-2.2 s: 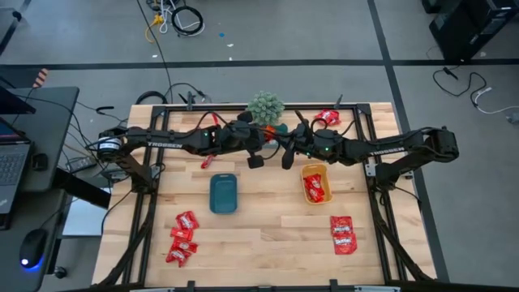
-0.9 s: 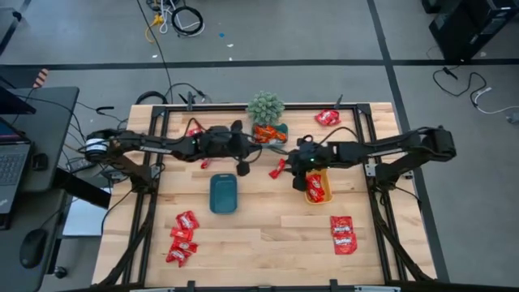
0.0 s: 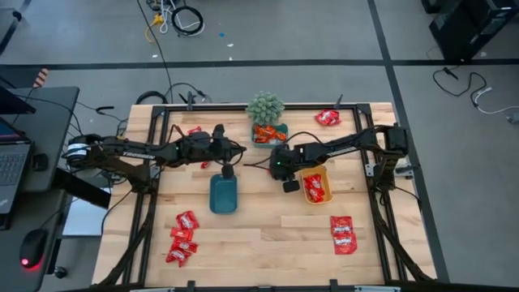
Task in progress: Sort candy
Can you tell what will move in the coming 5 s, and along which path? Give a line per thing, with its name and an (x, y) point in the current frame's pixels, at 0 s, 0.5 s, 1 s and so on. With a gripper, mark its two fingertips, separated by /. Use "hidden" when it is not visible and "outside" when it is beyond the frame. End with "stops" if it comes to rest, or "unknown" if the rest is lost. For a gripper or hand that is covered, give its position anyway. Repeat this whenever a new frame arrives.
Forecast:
red candy packet: (274, 169) (285, 148) hidden hidden (321, 187) stops
red candy packet: (208, 161) (208, 161) (208, 161) (208, 161) (208, 161) (208, 159) (209, 157) (209, 155) (224, 152) (243, 150) (253, 169)
robot's left gripper: (246, 148)/(246, 148) (246, 146)/(246, 146) (246, 145)/(246, 145) (244, 149)/(244, 149) (228, 146)/(231, 152) (204, 146)/(211, 155) (200, 152)/(209, 160) (202, 158)/(209, 165) (208, 159)/(209, 159) (241, 153)/(241, 153) (251, 172)/(251, 173)
robot's right gripper: (278, 174)/(277, 167) (288, 155)/(289, 154) (313, 177)/(314, 176) (317, 182)/(321, 179) (308, 184)/(317, 174) (305, 183)/(313, 171) (302, 183)/(310, 170) (301, 182)/(308, 170) (303, 180)/(307, 172) (293, 175)/(295, 166) (270, 178)/(270, 160)

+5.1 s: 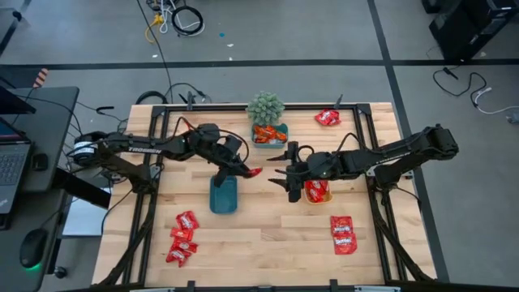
red candy packet: (254, 172) (260, 174) (265, 175) (271, 171) (287, 172) (309, 177) (309, 181) (308, 180) (308, 180) (312, 182) (315, 184)
robot's left gripper: (252, 173)/(251, 174) (258, 176)/(258, 177) (262, 177)/(261, 178) (264, 173)/(262, 176) (266, 169)/(263, 174) (261, 162)/(259, 167) (260, 161)/(259, 166) (258, 159)/(258, 164) (252, 164)/(251, 168) (226, 164)/(226, 164) (202, 163)/(202, 163)
robot's right gripper: (269, 178)/(268, 160) (266, 182)/(264, 170) (267, 178)/(266, 176) (270, 173)/(270, 172) (292, 167)/(292, 166) (312, 173)/(313, 172) (312, 176)/(313, 175) (307, 184)/(308, 180) (301, 190)/(304, 177) (299, 178)/(300, 174) (295, 175)/(295, 170)

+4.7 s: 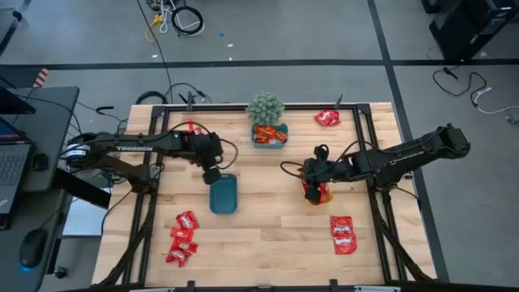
robot's left gripper: (216, 163)/(216, 163) (199, 159)/(199, 159) (190, 145)/(194, 149) (184, 146)/(190, 153) (190, 147)/(190, 148) (209, 145)/(209, 145) (215, 181)/(215, 181) (220, 193)/(220, 193) (219, 193)/(218, 197) (211, 165)/(211, 167) (204, 142)/(205, 143)

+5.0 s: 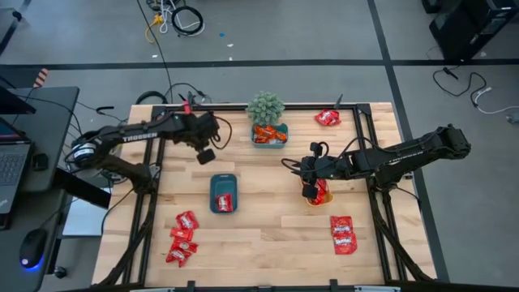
red candy packet: hidden hidden (196, 136) (195, 135) (206, 159) (217, 183) (224, 198) hidden hidden (221, 187) (221, 187)
robot's left gripper: (205, 142)/(205, 143) (202, 135)/(207, 142) (197, 132)/(203, 139) (198, 134)/(199, 135) (200, 143)/(200, 144) (222, 183)/(222, 183) (222, 191)/(222, 192) (224, 183)/(222, 190) (231, 180)/(230, 186) (244, 173)/(244, 177) (241, 160)/(241, 162)
robot's right gripper: (292, 172)/(293, 167) (292, 171)/(293, 165) (292, 170)/(293, 164) (292, 170)/(293, 164) (292, 168)/(293, 162) (292, 164)/(293, 159) (292, 164)/(293, 158) (292, 164)/(293, 158) (295, 150)/(299, 142) (308, 129)/(314, 122) (317, 128)/(323, 121)

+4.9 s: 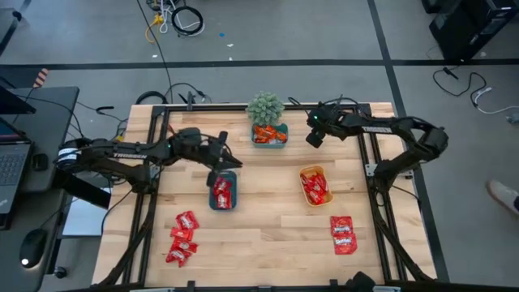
red candy packet: hidden hidden hidden (296, 135) (262, 156) (232, 178) (224, 184) stops
robot's left gripper: (242, 164)/(242, 166) (239, 156)/(239, 156) (238, 137)/(238, 138) (233, 121)/(233, 122) (224, 116)/(224, 116) stops
robot's right gripper: (315, 128)/(321, 121) (321, 125)/(326, 120) (322, 119)/(322, 119) (307, 132)/(307, 132) (268, 156)/(268, 156) (235, 177)/(235, 177) (225, 181)/(225, 181) (225, 188)/(226, 176) (256, 135)/(257, 135) (303, 115)/(304, 115) (314, 120)/(323, 118)

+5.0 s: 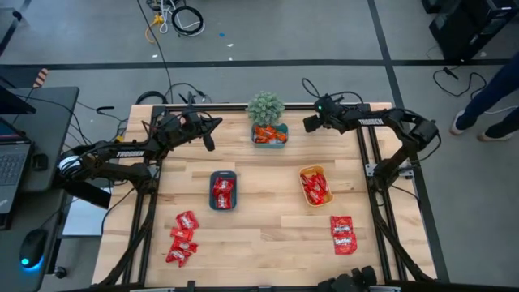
red candy packet: hidden hidden (332, 118) (332, 118) (332, 118) (332, 118) (330, 116) (301, 114) (256, 151) (244, 166) (231, 180)
robot's right gripper: (314, 120)/(323, 118) (315, 119)/(326, 115) (323, 118)/(335, 115) (320, 114)/(330, 109) (328, 111)/(334, 109) (326, 118)/(337, 115) (325, 119)/(329, 117) (305, 116)/(305, 116) (259, 151)/(259, 151) (229, 178)/(229, 178) (224, 197)/(224, 194)

